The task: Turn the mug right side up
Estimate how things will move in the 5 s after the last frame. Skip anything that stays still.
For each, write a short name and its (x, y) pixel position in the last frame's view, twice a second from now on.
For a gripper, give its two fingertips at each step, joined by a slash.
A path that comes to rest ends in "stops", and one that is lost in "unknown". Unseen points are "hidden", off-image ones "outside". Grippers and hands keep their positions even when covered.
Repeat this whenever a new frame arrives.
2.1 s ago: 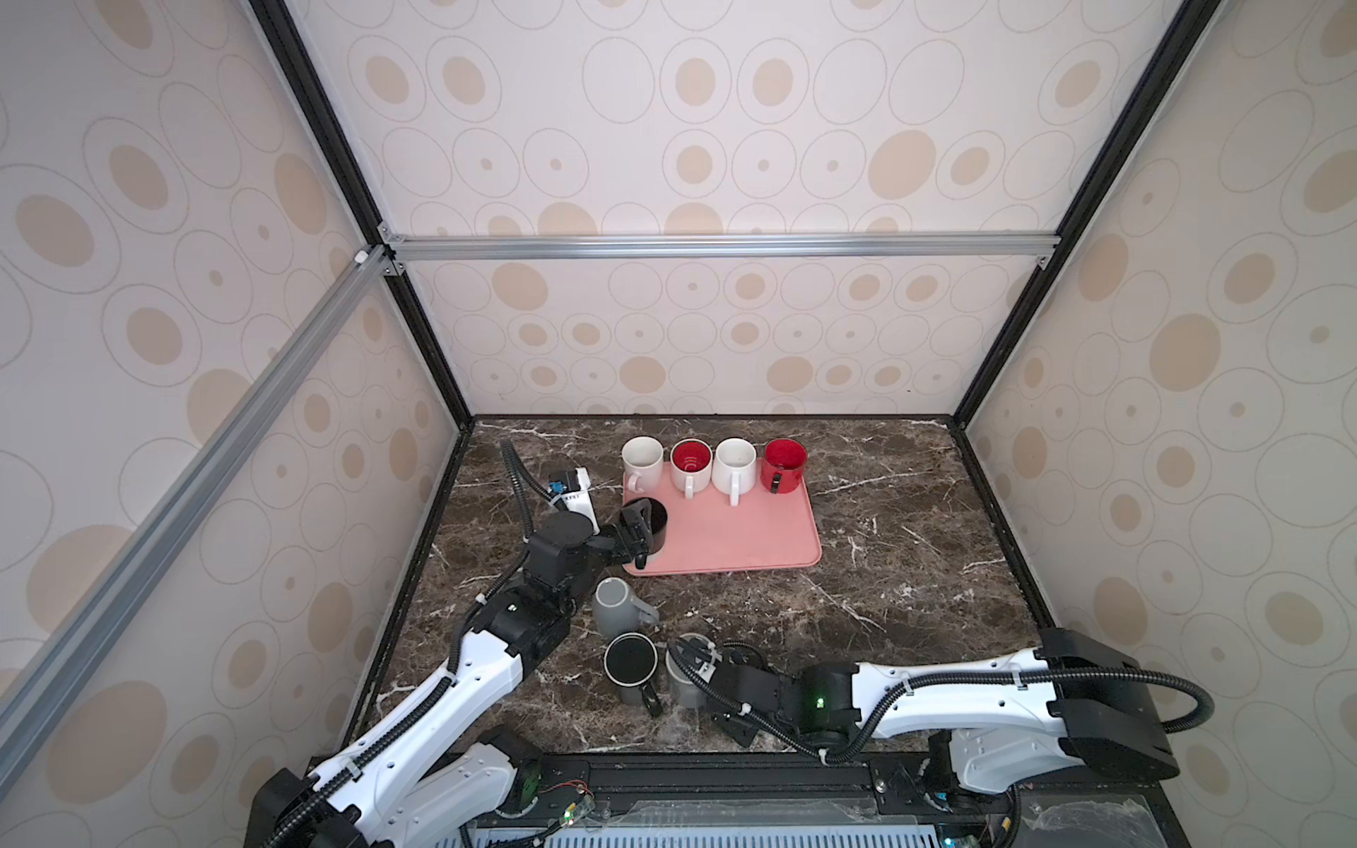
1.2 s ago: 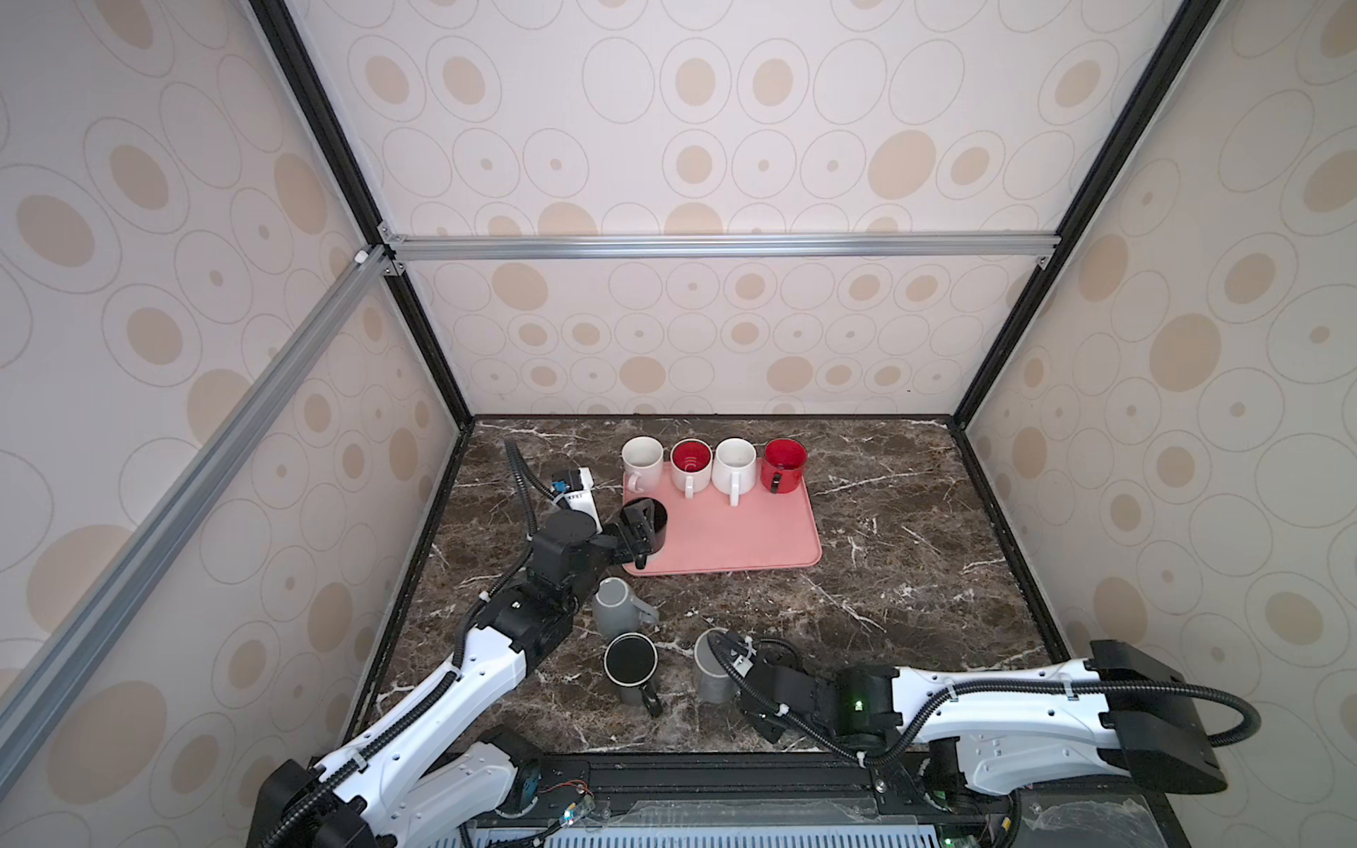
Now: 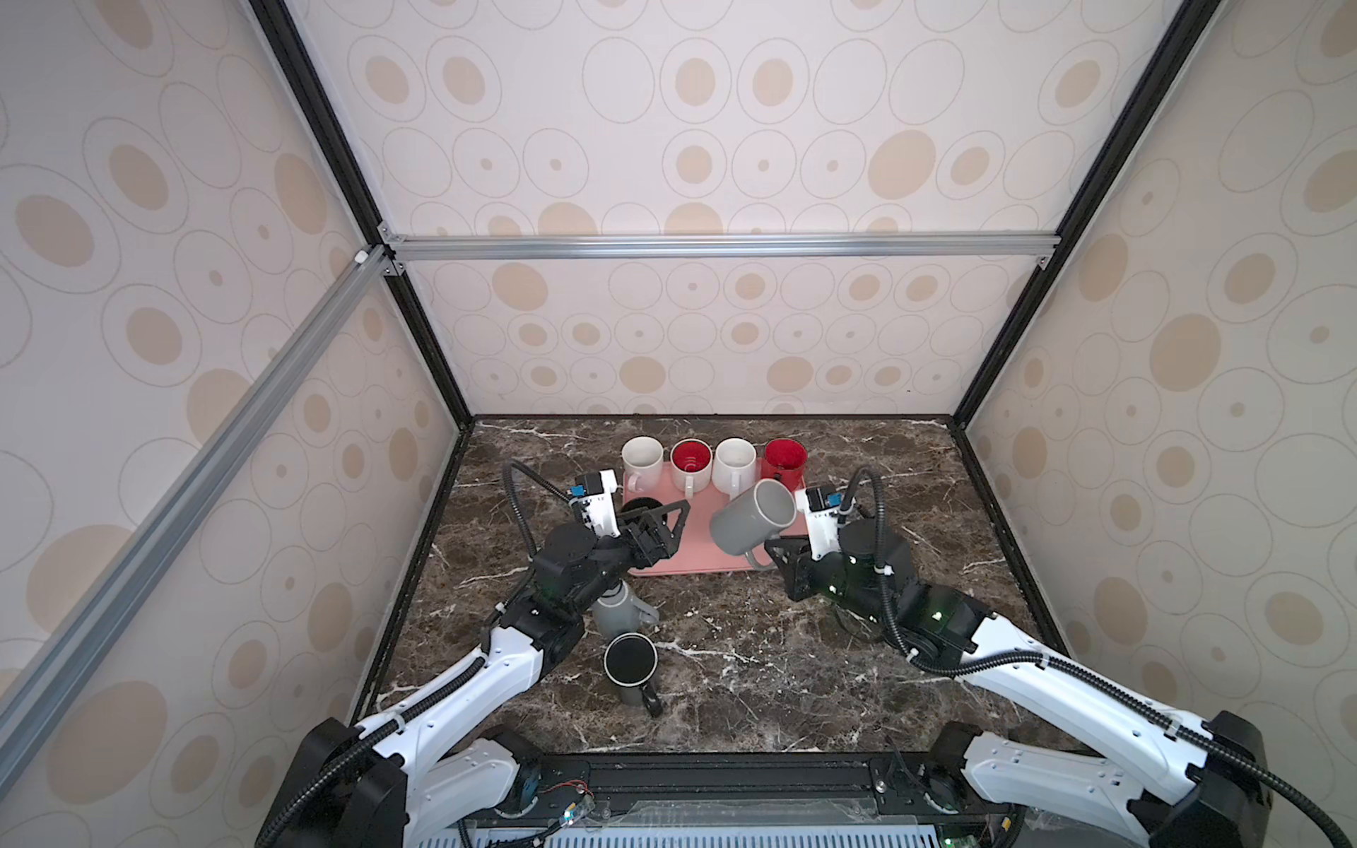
tall gray mug: (753, 519) (735, 467) (715, 432) (698, 439) (701, 447) (701, 458) (695, 480) (695, 509) (697, 522) stops
left gripper: (670, 500)/(689, 505) (680, 494)/(694, 499) (687, 488)/(698, 494) (687, 483)/(696, 489) (691, 484)/(698, 490) (691, 489)/(698, 495) (688, 506)/(695, 512) (688, 536)/(695, 541) (690, 548)/(699, 550) stops
right gripper: (765, 551)/(768, 543) (746, 500)/(751, 493) (729, 465)/(735, 459) (717, 471)/(723, 464) (715, 479)/(723, 471) (731, 495)/(745, 487) (751, 518)/(771, 510) (762, 535)/(784, 529) stops

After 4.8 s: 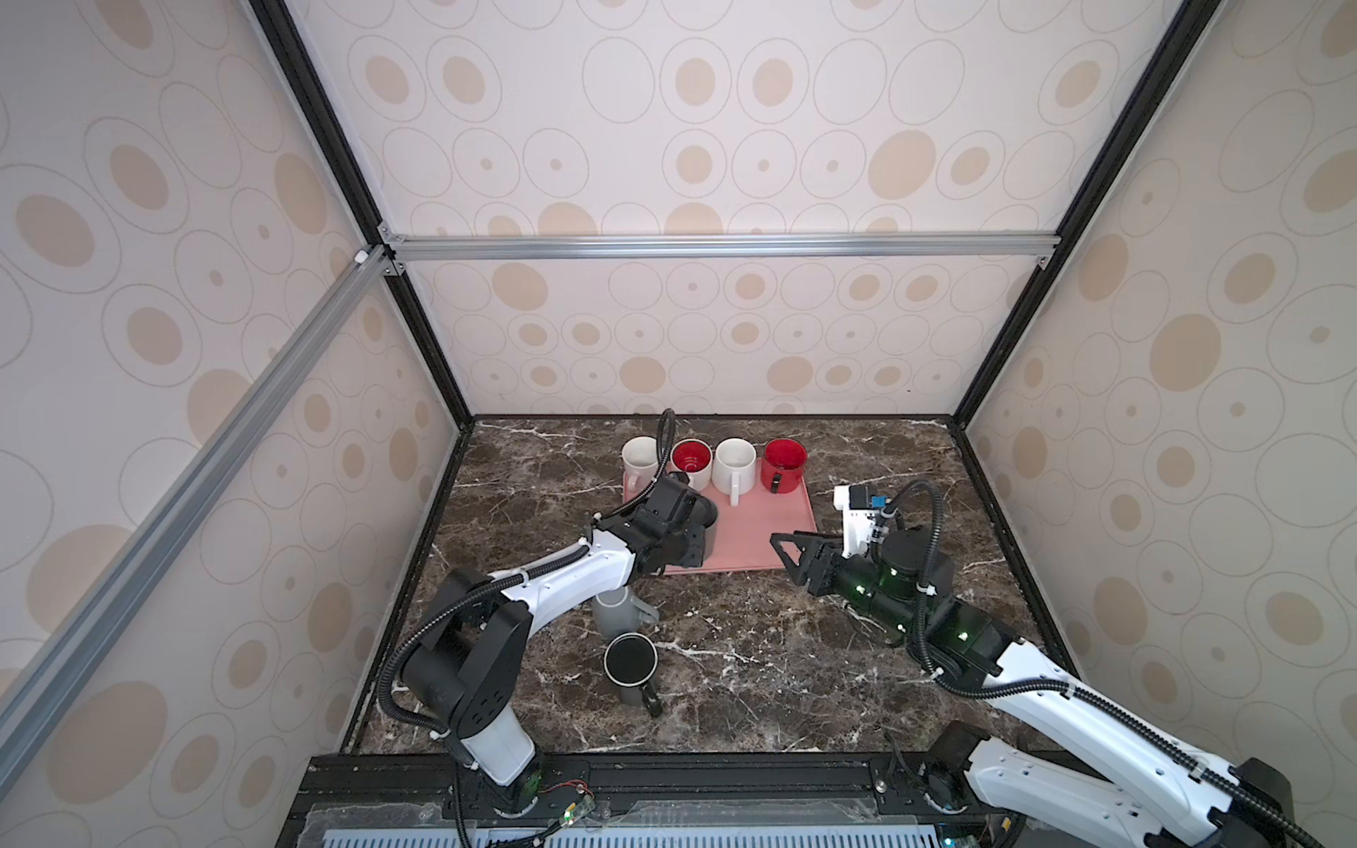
light gray mug with white interior: (619, 608) (619, 608) (619, 608) (619, 608) (619, 608) (617, 608) (623, 604) (670, 597) (716, 591) stops
left gripper: (687, 551)/(702, 555) (683, 534)/(702, 545) (668, 524)/(681, 551) (638, 524)/(655, 549) (632, 528)/(649, 553) (628, 534)/(645, 560) (625, 536)/(642, 562) (631, 534)/(648, 561) (637, 533)/(654, 560) (640, 534)/(657, 561) (657, 546)/(669, 577)
right gripper: (770, 538)/(793, 532) (768, 541)/(791, 532) (744, 604)/(744, 568) (672, 647)/(666, 615) (647, 632)/(649, 604) (642, 625)/(647, 611) (647, 621)/(651, 611) (686, 636)/(692, 625) (726, 650)/(734, 639) (737, 651)/(744, 627) (734, 625)/(731, 596)

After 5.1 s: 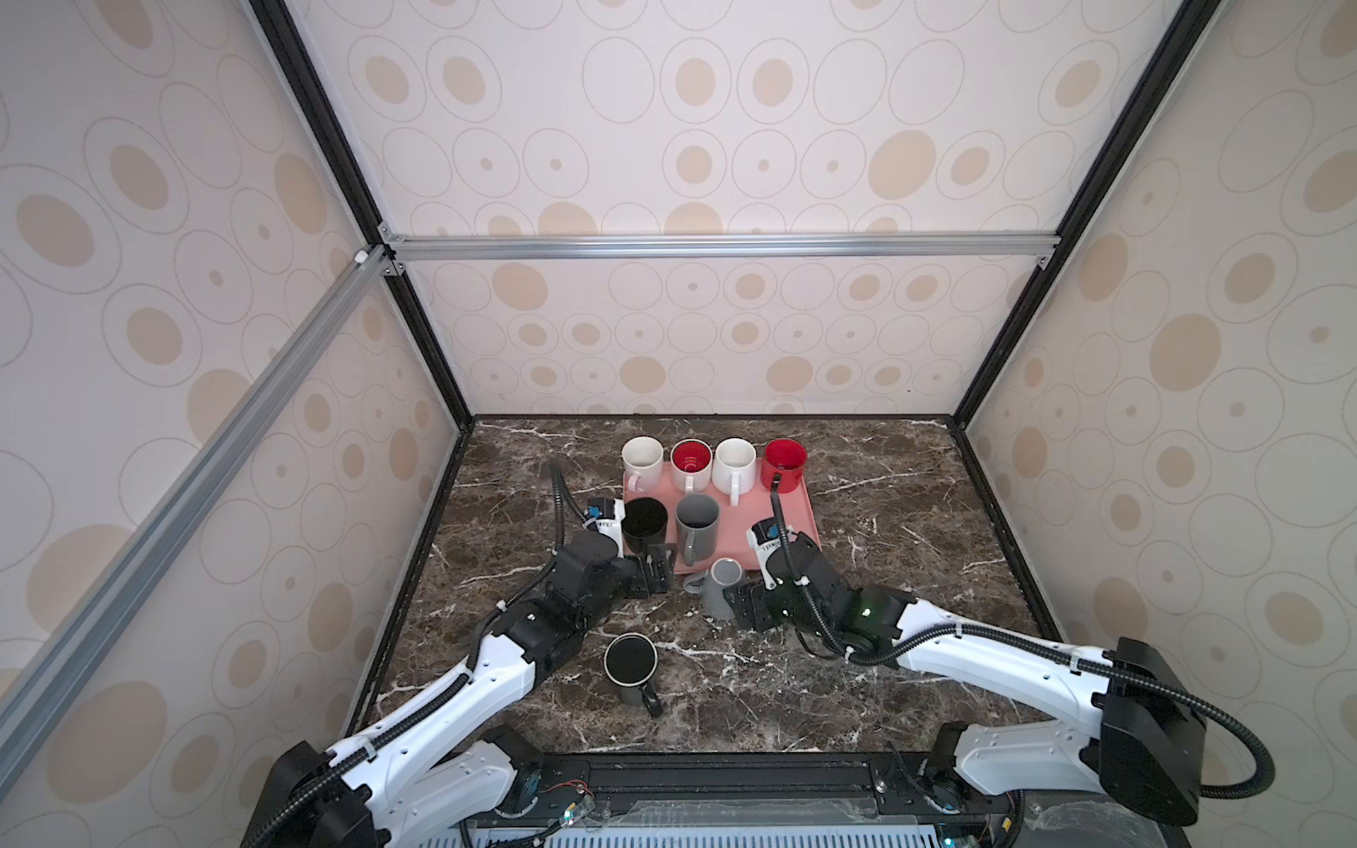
light gray mug with white interior: (721, 589) (722, 590) (731, 597) (748, 608) (759, 613) stops
left gripper: (662, 549)/(672, 581) (672, 555)/(678, 587) (677, 557)/(681, 589) (697, 568)/(695, 600) (732, 594)/(720, 625) (755, 615)/(737, 647) (759, 615)/(740, 648) (761, 615)/(742, 647) (760, 614)/(740, 645) stops
right gripper: (734, 619)/(727, 589) (716, 597)/(715, 566) (726, 598)/(724, 569) (752, 614)/(743, 586) (782, 618)/(767, 586) (804, 599)/(789, 565) (811, 600)/(796, 566) (816, 604)/(801, 570) stops

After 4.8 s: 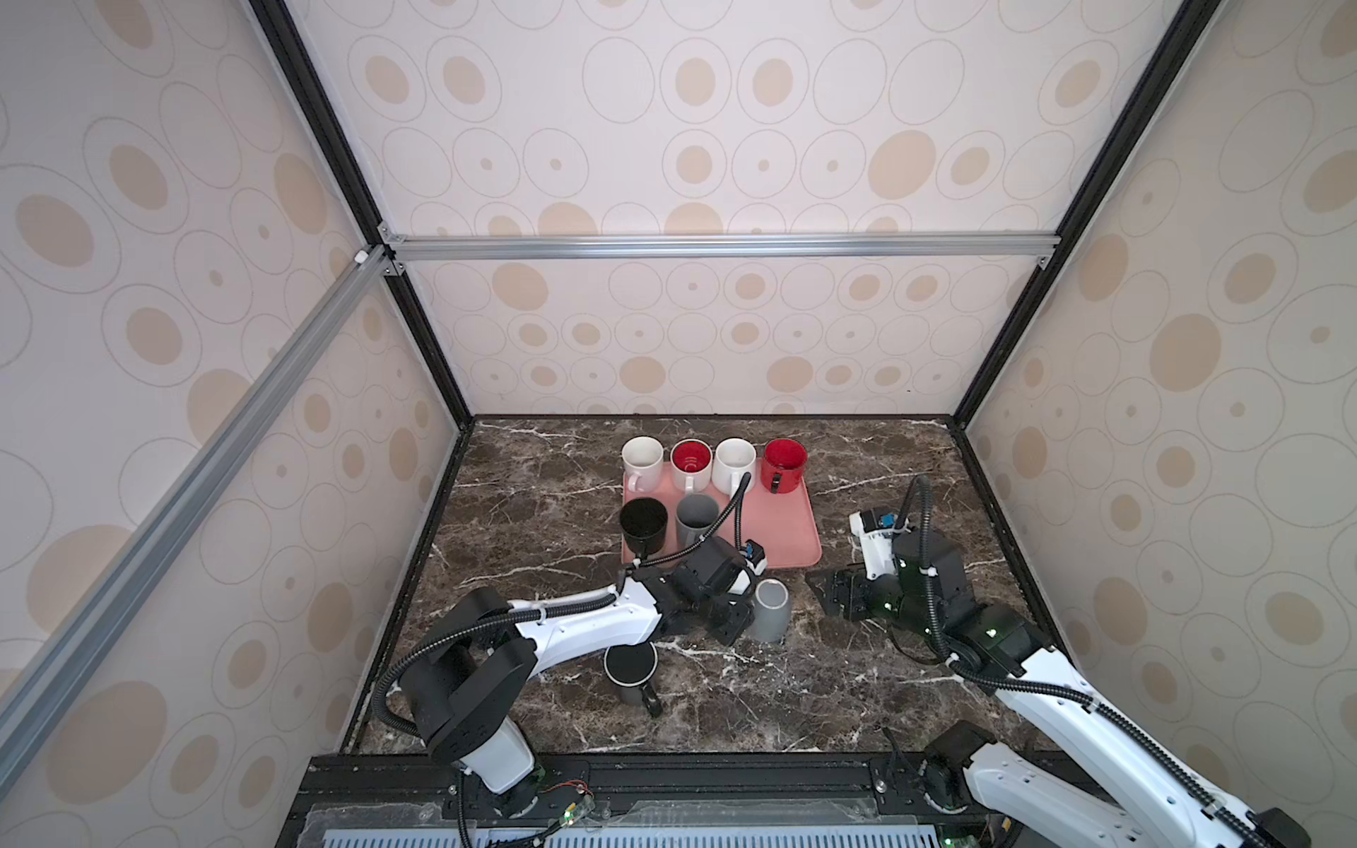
light gray mug with white interior: (768, 611) (770, 611) (771, 609) (772, 608) (772, 604) (770, 585) (768, 535) (753, 476) (742, 462) (736, 450) (734, 441)
left gripper: (751, 613)/(732, 640) (753, 615)/(734, 642) (754, 616)/(737, 642) (753, 621)/(742, 638) (753, 621)/(744, 634) (749, 604)/(744, 615) (745, 557)/(748, 567) (729, 503)/(735, 509) (725, 493)/(731, 498) (720, 484)/(730, 489) (715, 475)/(732, 481)
right gripper: (821, 606)/(806, 572) (821, 606)/(806, 572) (821, 606)/(806, 572) (821, 606)/(806, 572) (823, 606)/(808, 572) (825, 598)/(816, 566) (809, 563)/(838, 546) (782, 540)/(801, 528) (761, 513)/(776, 505) (748, 496)/(759, 490) (740, 485)/(749, 479)

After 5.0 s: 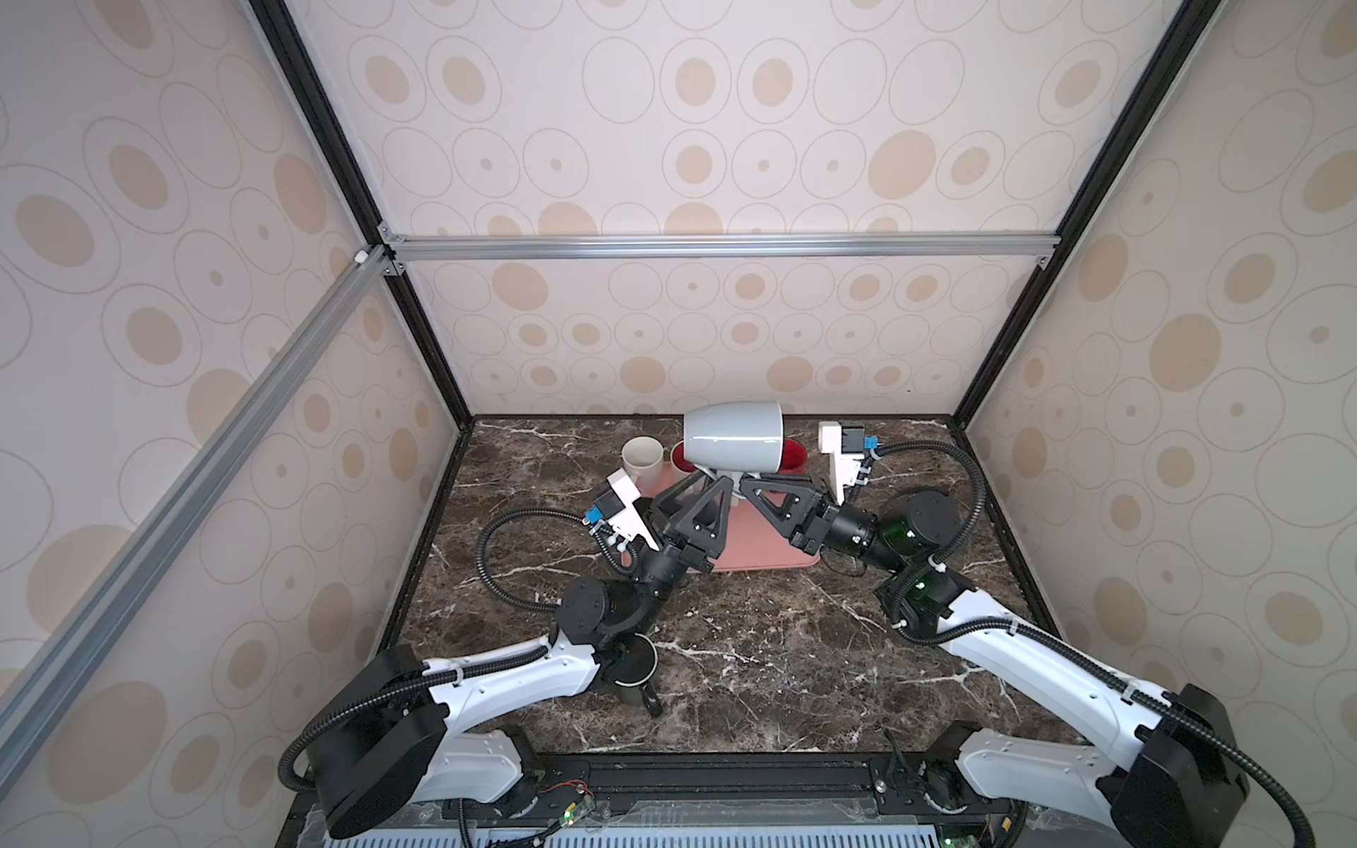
light gray mug with white interior: (734, 441) (750, 460) (761, 507) (748, 520) stops
black mug with white base ring: (632, 668) (632, 668) (632, 668) (632, 668) (632, 668) (632, 668) (632, 668) (632, 668) (632, 668) (632, 668) (666, 655)
left gripper: (715, 475)/(732, 481) (670, 480)/(712, 492) (641, 500)/(691, 514) (623, 511)/(678, 526) (617, 515)/(674, 530) (617, 515)/(674, 530) (615, 519)/(670, 534) (608, 533)/(657, 545) (606, 568)/(645, 566) (621, 630)/(634, 655) (668, 628)/(668, 655)
right gripper: (740, 485)/(749, 479) (756, 501)/(763, 495) (773, 544)/(777, 534) (761, 550)/(767, 541) (757, 556)/(763, 547) (752, 557)/(761, 546) (746, 559)/(754, 536) (739, 578)/(734, 549) (746, 608)/(738, 579) (755, 613)/(746, 581) (772, 604)/(759, 570)

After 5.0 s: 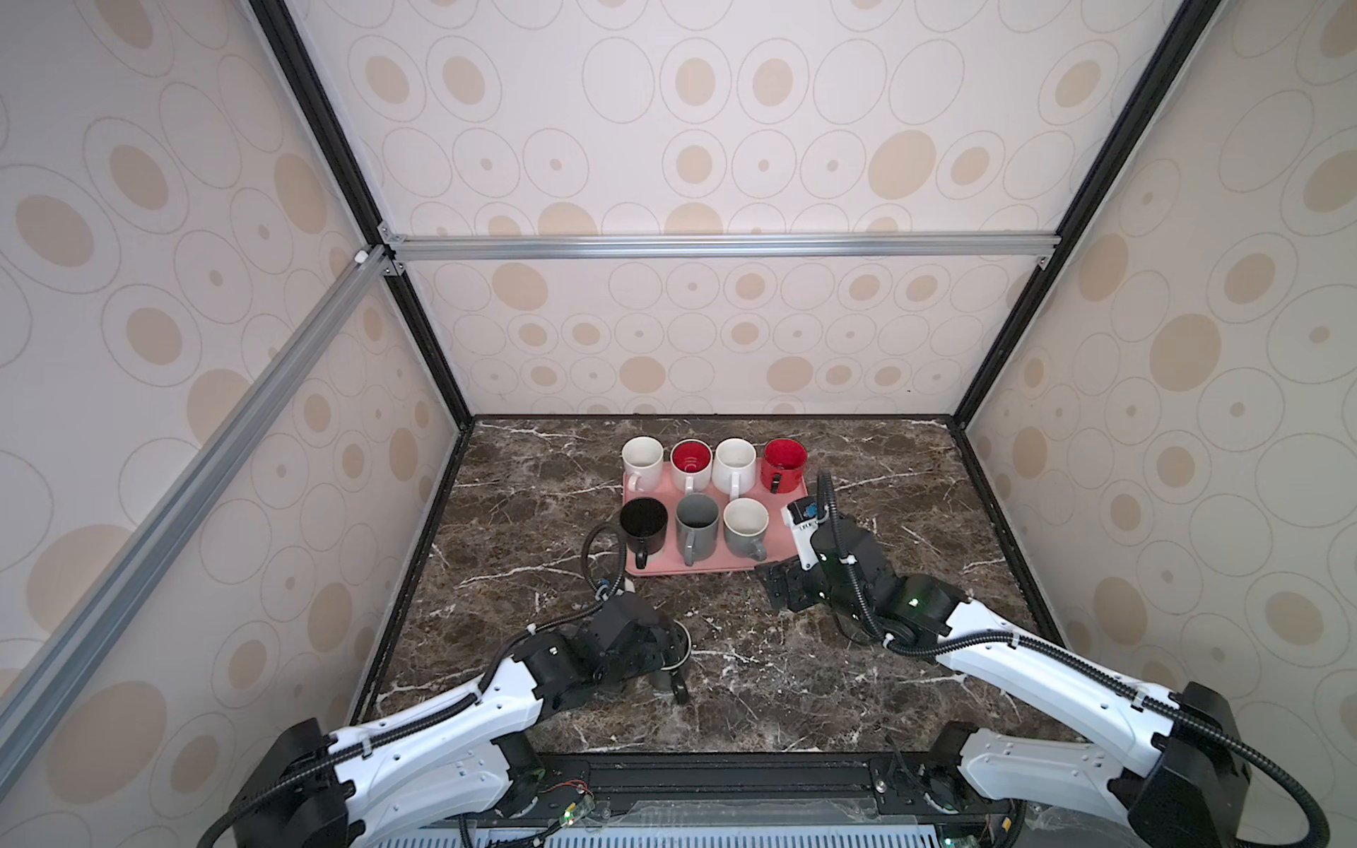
black mug with white base ring: (666, 655) (739, 648) (754, 647) (755, 647) (754, 646) (753, 644) (744, 611) (730, 558) (715, 505) (738, 472) (758, 465)
left gripper: (668, 628)/(668, 655) (746, 605)/(743, 638) (735, 596)/(729, 636) (747, 661)/(727, 701) (746, 668)/(723, 705) (743, 667)/(720, 698) (731, 642)/(722, 657) (720, 588)/(718, 600) (708, 534)/(713, 543) (720, 507)/(726, 513) (737, 502)/(741, 509)
right gripper: (772, 604)/(759, 570) (794, 608)/(781, 572) (801, 605)/(789, 568) (800, 606)/(787, 570) (801, 606)/(790, 570) (804, 606)/(793, 570) (795, 598)/(793, 565) (779, 583)/(792, 556) (764, 569)/(791, 547) (751, 547)/(767, 523) (760, 522)/(770, 510)

